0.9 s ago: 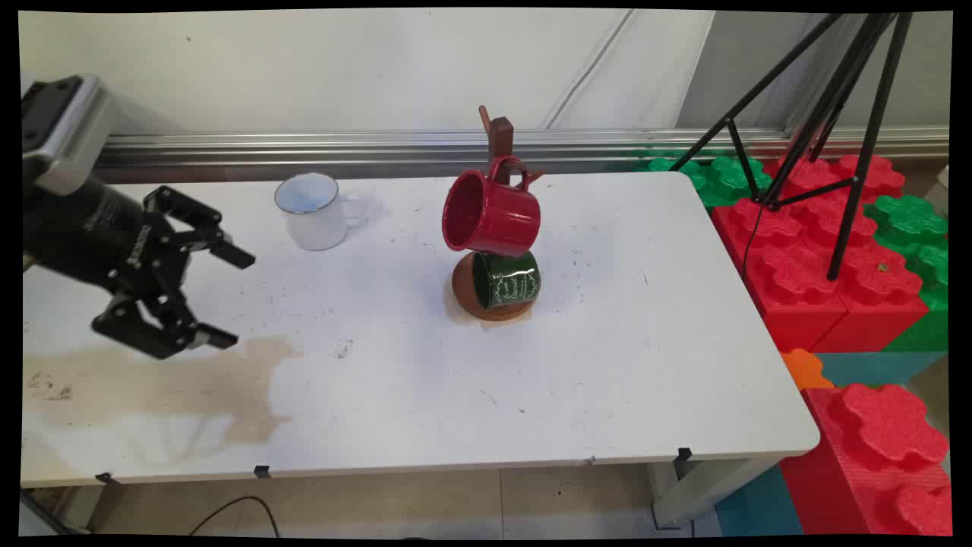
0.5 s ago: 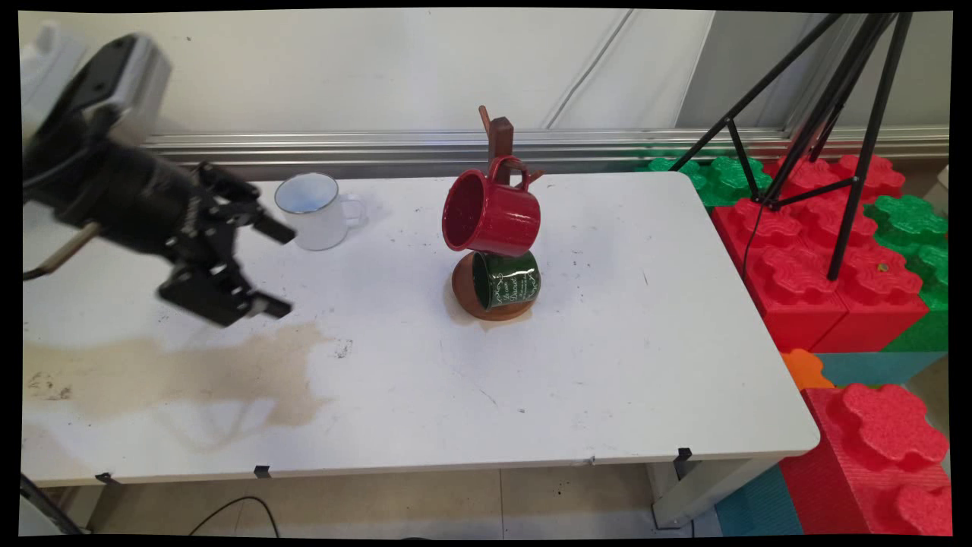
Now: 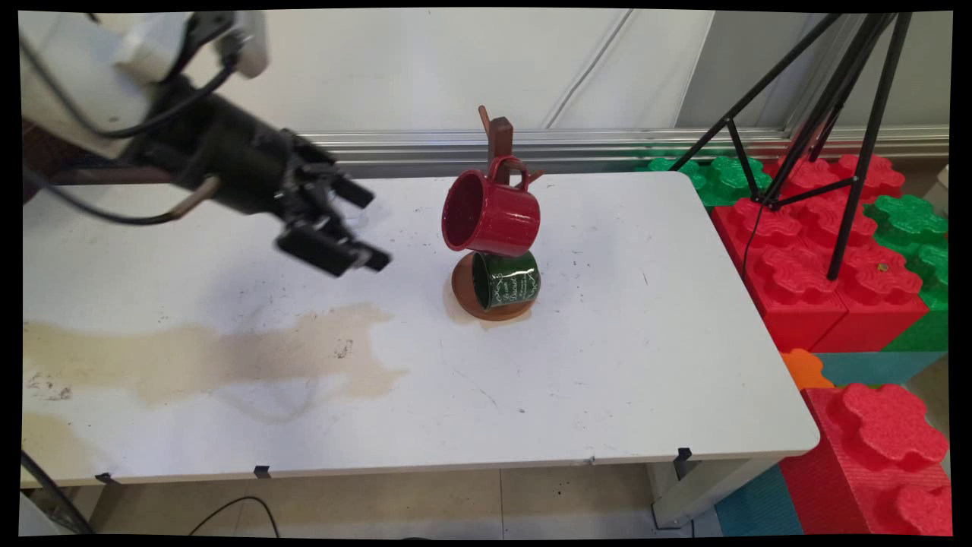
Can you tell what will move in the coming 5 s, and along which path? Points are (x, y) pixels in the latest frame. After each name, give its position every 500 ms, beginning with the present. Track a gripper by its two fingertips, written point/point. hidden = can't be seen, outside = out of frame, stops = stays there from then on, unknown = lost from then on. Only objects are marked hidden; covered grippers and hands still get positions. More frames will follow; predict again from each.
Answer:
red mug: (491, 211) (491, 211) (491, 211) (490, 210) (489, 207) (488, 204) (502, 198) (517, 208) (493, 216) (434, 214) (374, 212)
black robot gripper: (371, 199)/(387, 261) (430, 193)/(456, 245) (473, 202)/(502, 247) (489, 210)/(516, 248) (492, 214)/(510, 238) (495, 218)/(505, 229) (508, 216)/(517, 225) (520, 229)/(528, 238) (492, 239)/(499, 248) (430, 237)/(436, 245) (368, 235)/(373, 243)

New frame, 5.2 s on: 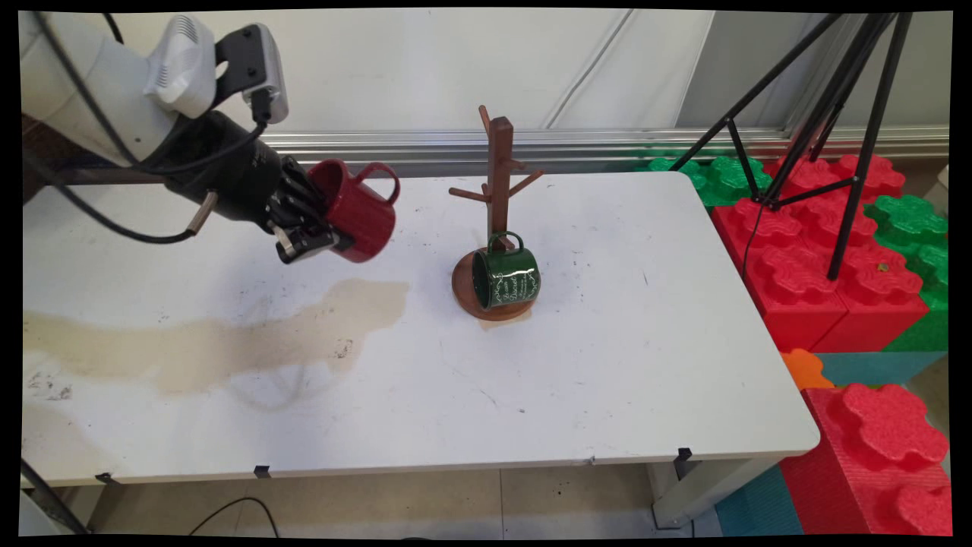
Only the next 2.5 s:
red mug: (351, 211) (356, 208) (362, 204) (372, 218) (379, 227) (380, 234)
black robot gripper: (343, 234)/(348, 242) (350, 229)/(353, 237) (358, 224)/(358, 232) (365, 236)/(365, 243) (369, 244)/(369, 251) (369, 249)/(369, 257)

